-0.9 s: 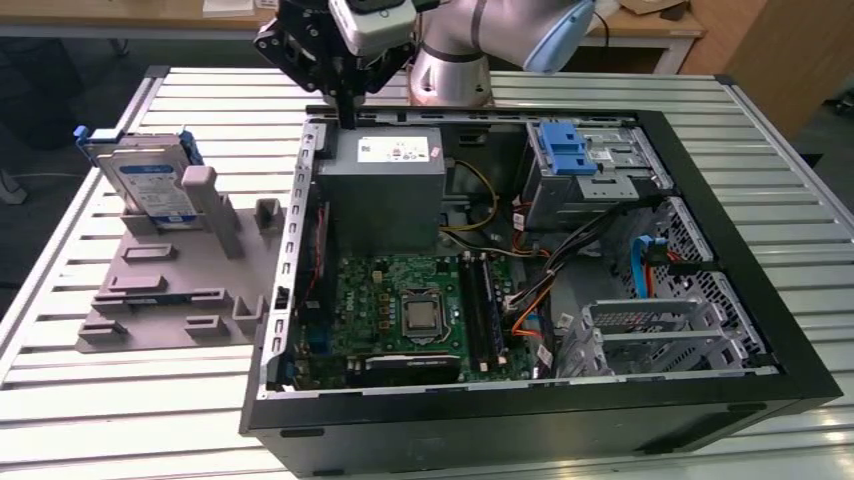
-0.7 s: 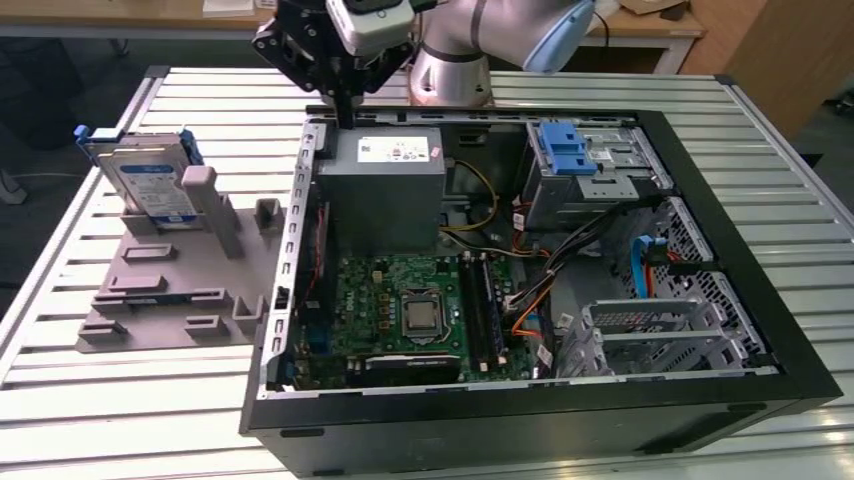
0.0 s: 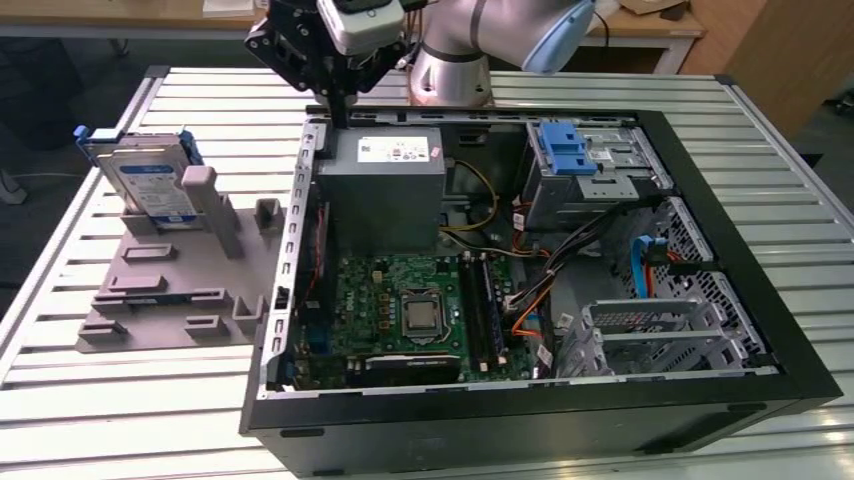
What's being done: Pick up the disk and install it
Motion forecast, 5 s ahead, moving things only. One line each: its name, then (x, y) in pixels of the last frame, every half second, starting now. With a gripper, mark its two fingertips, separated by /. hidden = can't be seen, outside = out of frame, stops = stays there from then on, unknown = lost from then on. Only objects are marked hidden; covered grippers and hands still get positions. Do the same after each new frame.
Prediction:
gripper: (345, 126)/(345, 126) (341, 125)/(341, 125) (338, 125)/(337, 125) (334, 125)/(333, 125) (330, 124)/(329, 124) (326, 124)/(326, 124) (323, 124)/(322, 124) (319, 123)/(318, 123) (315, 123)/(315, 123) (311, 123)/(311, 123) (308, 122)/(307, 122)

